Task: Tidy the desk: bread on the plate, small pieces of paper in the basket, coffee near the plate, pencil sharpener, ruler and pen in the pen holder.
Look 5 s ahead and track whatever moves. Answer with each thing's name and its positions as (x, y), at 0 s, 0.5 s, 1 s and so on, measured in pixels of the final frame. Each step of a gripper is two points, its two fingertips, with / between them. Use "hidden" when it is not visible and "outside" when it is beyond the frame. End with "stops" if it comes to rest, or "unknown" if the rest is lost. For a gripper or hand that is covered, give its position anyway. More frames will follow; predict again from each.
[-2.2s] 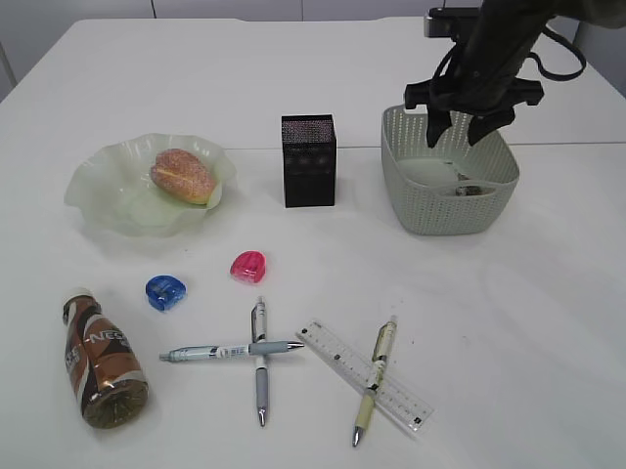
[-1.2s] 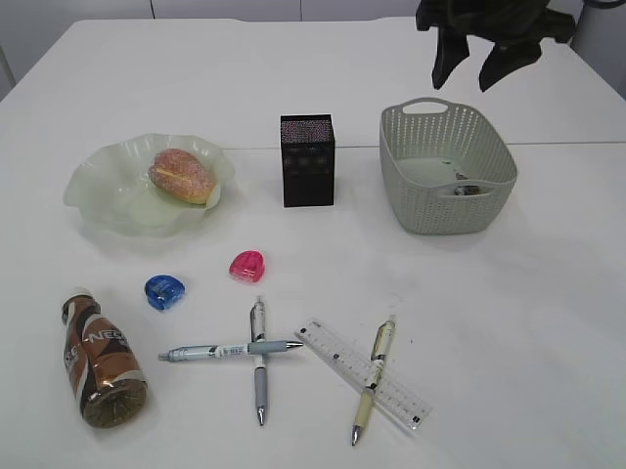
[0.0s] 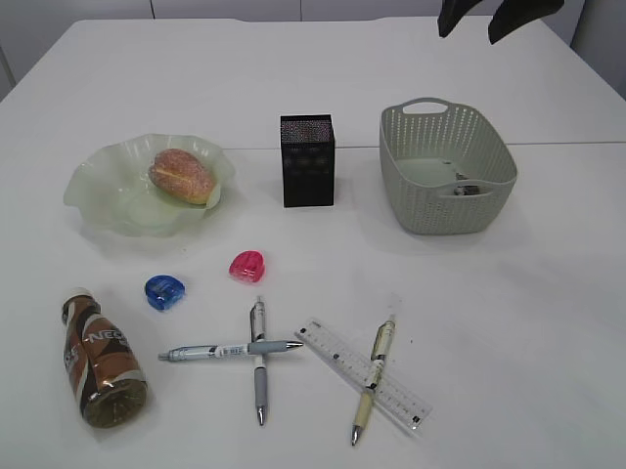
brown Nescafe coffee bottle: (103, 360) (103, 360) (103, 360) (103, 360) (103, 360) (103, 360) (103, 360) (103, 360) (103, 360) (102, 361) (82, 368)
robot's left gripper: outside outside outside (34, 276)/(94, 249) (22, 329)/(83, 304) (15, 327)/(73, 300) (42, 333)/(98, 305) (50, 350)/(104, 323) (62, 364)/(114, 336) (68, 364)/(114, 340) (74, 357)/(105, 344)
robot's right gripper: (448, 27)/(491, 32) (443, 26)/(486, 33) (441, 23)/(484, 31) (425, 20)/(467, 31) (421, 19)/(462, 31) stops

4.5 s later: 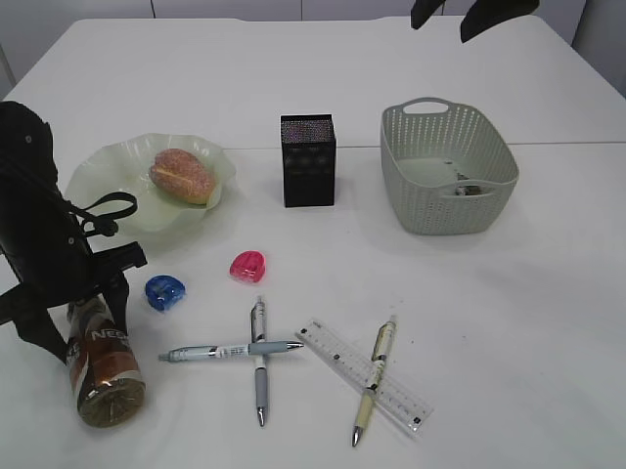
brown Nescafe coffee bottle: (103, 361) (83, 367) (53, 366) (24, 316) (13, 216) (4, 141) (15, 183) (34, 220) (71, 208) (87, 244) (89, 249)
robot's left gripper: (67, 364)/(114, 340) (74, 357)/(106, 344) (29, 363)/(62, 359) (17, 339)/(49, 339) (25, 248)/(58, 248) outside outside/(23, 178) (17, 206)/(46, 209) (58, 190)/(85, 193) (74, 243)/(99, 243) (67, 236)/(92, 237)
robot's right gripper: (421, 19)/(462, 31) (421, 19)/(462, 31) (421, 19)/(462, 31) (433, 22)/(475, 31) (436, 23)/(479, 31) (445, 24)/(488, 30) (452, 25)/(496, 29) (460, 26)/(504, 28) (463, 26)/(507, 28) (468, 26)/(512, 26) (472, 26)/(516, 26)

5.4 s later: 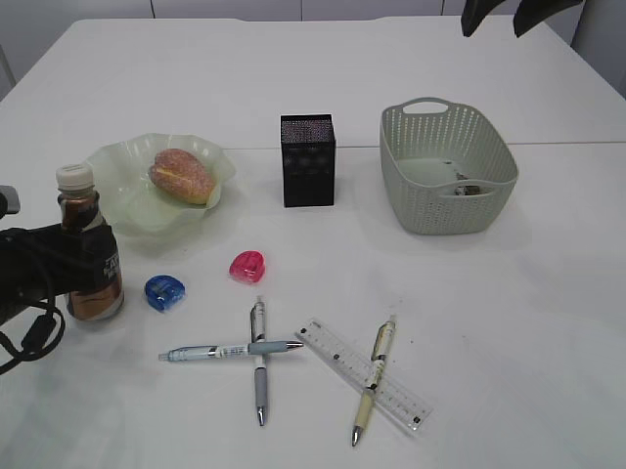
robot's left gripper: (71, 237)/(103, 238) (65, 244)/(104, 248) (55, 232)/(97, 236) (19, 174)/(65, 178) outside outside outside stops
robot's right gripper: (472, 26)/(516, 26) (472, 26)/(516, 26) (472, 26)/(516, 26) (472, 26)/(516, 26) (456, 18)/(501, 19) outside (291, 13)/(344, 18) (293, 80)/(345, 85) (293, 105)/(345, 109) stops

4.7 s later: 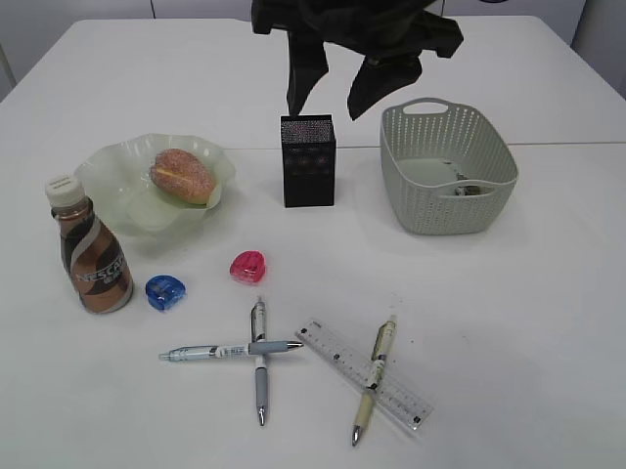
robot's right gripper: (298, 104)/(349, 108) (295, 107)/(348, 116) (270, 143)/(323, 156) (253, 188)/(303, 201) (222, 198)/(266, 208) (226, 223)/(266, 232) (233, 248)/(272, 256) (233, 255)/(272, 262) (232, 258)/(270, 265) (221, 261)/(259, 271) (232, 259)/(270, 267)

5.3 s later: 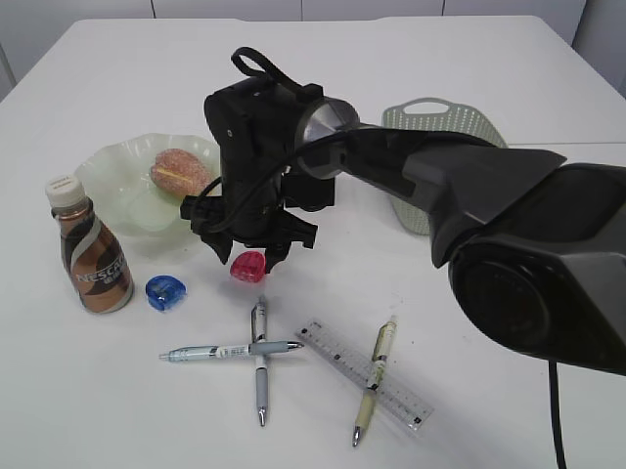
pink pencil sharpener: (247, 267) (249, 268) (251, 268) (241, 276) (224, 269) (215, 236) (212, 191) (239, 119) (293, 90) (315, 90) (303, 105)
robot's right gripper: (230, 256)/(267, 264) (232, 268)/(269, 275) (233, 270)/(270, 277) (215, 289)/(244, 292) (212, 272)/(240, 275) (195, 228)/(224, 231) (193, 203)/(223, 202) (233, 104)/(264, 100) (303, 76)/(331, 71) (298, 103)/(324, 101) (284, 105)/(310, 105)

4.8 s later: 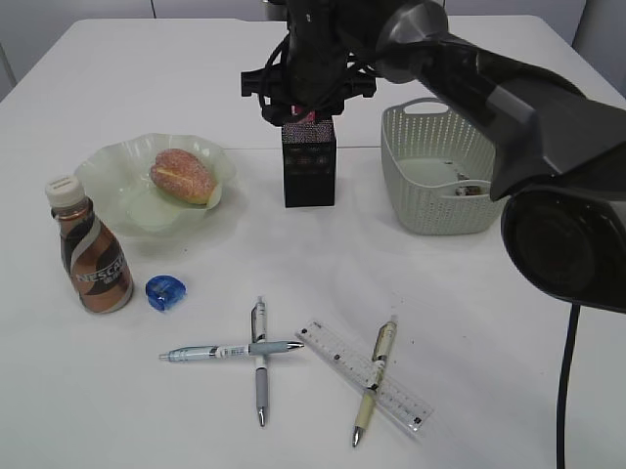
pink pencil sharpener: (304, 112) (304, 103) (312, 117) (310, 129) (308, 130) (307, 131) (306, 131) hidden hidden hidden hidden
robot's right gripper: (287, 114)/(313, 113) (296, 99)/(321, 99) (298, 125)/(322, 125) (296, 130)/(320, 130) (293, 131)/(319, 132) (290, 132)/(317, 133) (289, 129)/(315, 130) (281, 124)/(318, 126) (286, 105)/(325, 107) (292, 89)/(334, 92) (259, 53)/(303, 58)

